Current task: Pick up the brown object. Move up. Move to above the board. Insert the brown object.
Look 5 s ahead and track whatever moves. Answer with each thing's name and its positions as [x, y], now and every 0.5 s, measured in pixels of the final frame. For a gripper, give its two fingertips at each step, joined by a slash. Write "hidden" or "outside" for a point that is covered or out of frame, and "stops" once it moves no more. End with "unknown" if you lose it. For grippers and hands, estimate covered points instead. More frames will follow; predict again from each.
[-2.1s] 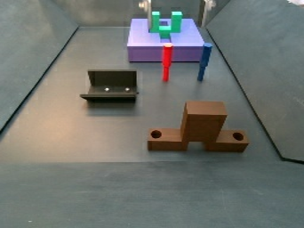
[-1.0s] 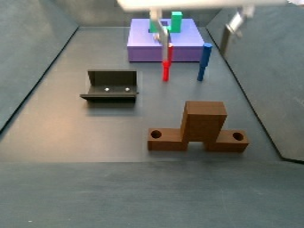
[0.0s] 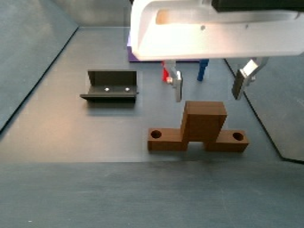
brown T-shaped block with two holes: [199, 128] [199, 128] [199, 128] [199, 128] [203, 128] [203, 126] [203, 125] [204, 119] [214, 80] [233, 10] [196, 1]
gripper: [178, 97]/[232, 97] [179, 107]/[232, 106] [181, 113]/[232, 112] [180, 121]/[229, 120] [192, 121]/[214, 121] [191, 119]/[213, 118] [189, 117]/[211, 116] [190, 112]/[213, 112] [201, 69]/[229, 68] outside outside

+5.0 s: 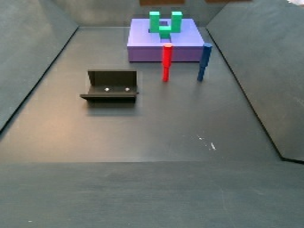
brown T-shaped block with two holes: [196, 1] hidden hidden hidden hidden hidden hidden hidden [157, 2] [158, 5] [163, 9]

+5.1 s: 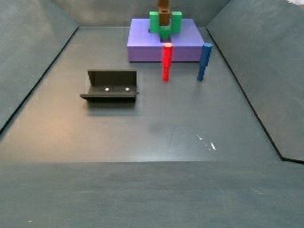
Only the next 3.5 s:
brown T-shaped block with two holes: [164, 10] [166, 11] [168, 12] [168, 14] [166, 17] [166, 19] [165, 21] [164, 23]
gripper: outside outside outside outside outside/[164, 2] [165, 3]/[165, 7] [165, 6]/[166, 10] [162, 7]/[163, 11]

